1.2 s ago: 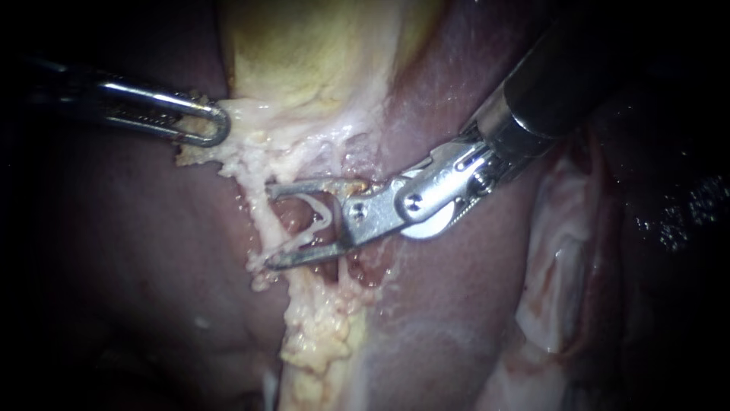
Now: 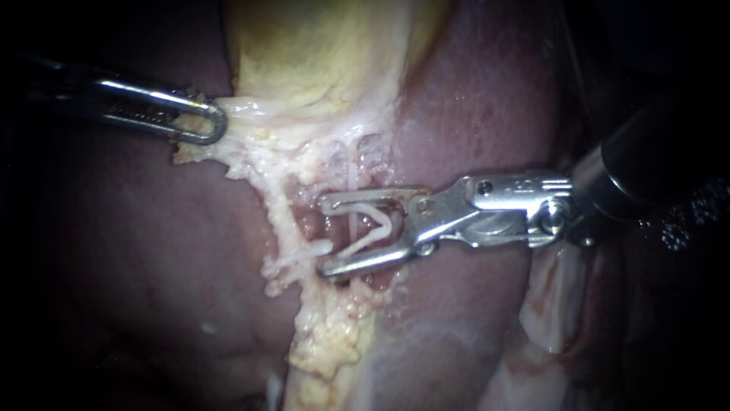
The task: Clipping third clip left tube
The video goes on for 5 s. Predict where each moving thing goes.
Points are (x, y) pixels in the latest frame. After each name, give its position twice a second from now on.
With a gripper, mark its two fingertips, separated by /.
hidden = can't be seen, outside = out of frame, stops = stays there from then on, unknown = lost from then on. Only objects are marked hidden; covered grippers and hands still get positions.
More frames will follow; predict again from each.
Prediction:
white surgical clip: (358, 232) (350, 237) (332, 228) (306, 228) (279, 236) (271, 235) (275, 224) (279, 221) (279, 225) stops
right gripper: (319, 203)/(321, 272) (310, 210)/(313, 275) (294, 203)/(293, 263) (268, 204)/(266, 262) (237, 214)/(238, 269) (228, 213)/(229, 269) (230, 201)/(228, 258) (234, 198)/(231, 255) (234, 205)/(231, 253) (230, 215)/(229, 243) (228, 221)/(228, 236)

